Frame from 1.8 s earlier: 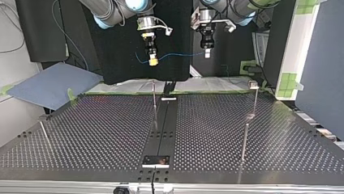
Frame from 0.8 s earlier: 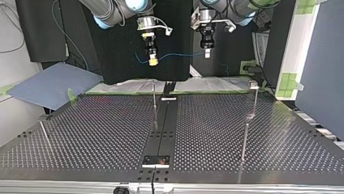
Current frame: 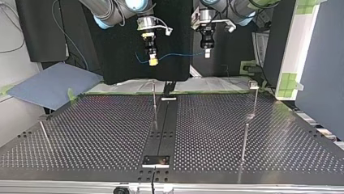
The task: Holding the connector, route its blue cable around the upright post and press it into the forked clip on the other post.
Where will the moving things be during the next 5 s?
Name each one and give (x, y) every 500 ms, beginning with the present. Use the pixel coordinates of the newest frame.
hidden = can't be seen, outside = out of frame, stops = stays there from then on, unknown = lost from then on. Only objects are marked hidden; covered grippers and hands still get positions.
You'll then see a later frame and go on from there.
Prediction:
robot's right gripper: (154, 62) (154, 62) (154, 62) (154, 62) (154, 62) (154, 62) (154, 62) (154, 62) (154, 62) (160, 56) (160, 54)

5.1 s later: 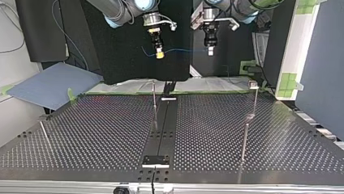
thin blue cable: (192, 51) (193, 47) (189, 59) (186, 69) (186, 83) (190, 99) (198, 108) (206, 116) (214, 124) (221, 132) (221, 135)
robot's left gripper: (210, 54) (217, 47) (213, 53) (215, 64) (221, 75) (228, 86) (241, 100) (263, 115) (281, 125) (288, 144) (287, 143)
robot's right gripper: (160, 54) (160, 54) (153, 62) (145, 78) (147, 92) (150, 101) (160, 104) (165, 114) (168, 130) (172, 135) (173, 137)

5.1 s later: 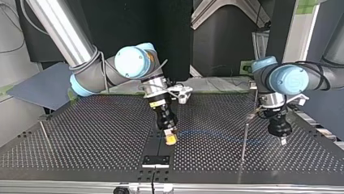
thin blue cable: (221, 135) (218, 137) (215, 131) (212, 126) (209, 121) (206, 113) (203, 105) (201, 99) (201, 97) (203, 92) (202, 89)
robot's left gripper: (284, 143) (269, 144) (255, 140) (257, 136) (257, 135) (257, 136) stops
robot's right gripper: (173, 137) (173, 135) (174, 125) (174, 113) (172, 105) (170, 92) (166, 73) (158, 64) (151, 63) (147, 67) (138, 71)

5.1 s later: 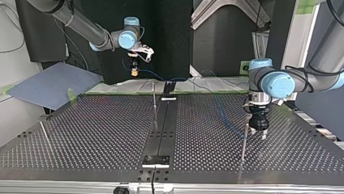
thin blue cable: (202, 88) (202, 88) (203, 89) (203, 89) (201, 93) (198, 97) stops
robot's left gripper: (260, 135) (261, 135) (261, 134) (258, 130) (257, 119) (266, 108) (277, 117) (294, 129) (302, 130) (271, 117) (261, 116)
robot's right gripper: (135, 71) (135, 71) (134, 69) (134, 71) (131, 72) (125, 74) stops

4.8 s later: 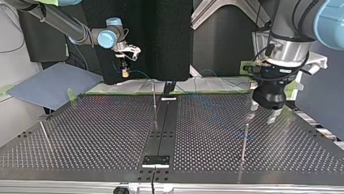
robot's left gripper: (264, 115) (260, 116) (261, 107) (268, 104) (267, 106) (248, 114) (228, 107) (222, 111) (227, 118) (221, 121) (223, 132)

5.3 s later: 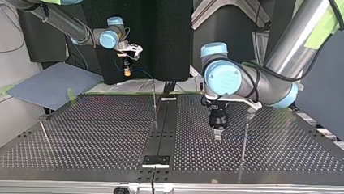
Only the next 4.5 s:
thin blue cable: (198, 96) (198, 96) (198, 96) (198, 96) (198, 97) (198, 97) (200, 95) (202, 91) (204, 87) (204, 85)
robot's left gripper: (220, 133) (221, 134) (217, 120) (209, 110) (202, 102) (199, 101) (199, 96) (193, 88) (189, 83) (185, 82)
robot's right gripper: (128, 71) (129, 71) (129, 71) (129, 71) (129, 72) (133, 72) (136, 71) (138, 71) (139, 71) (141, 71)

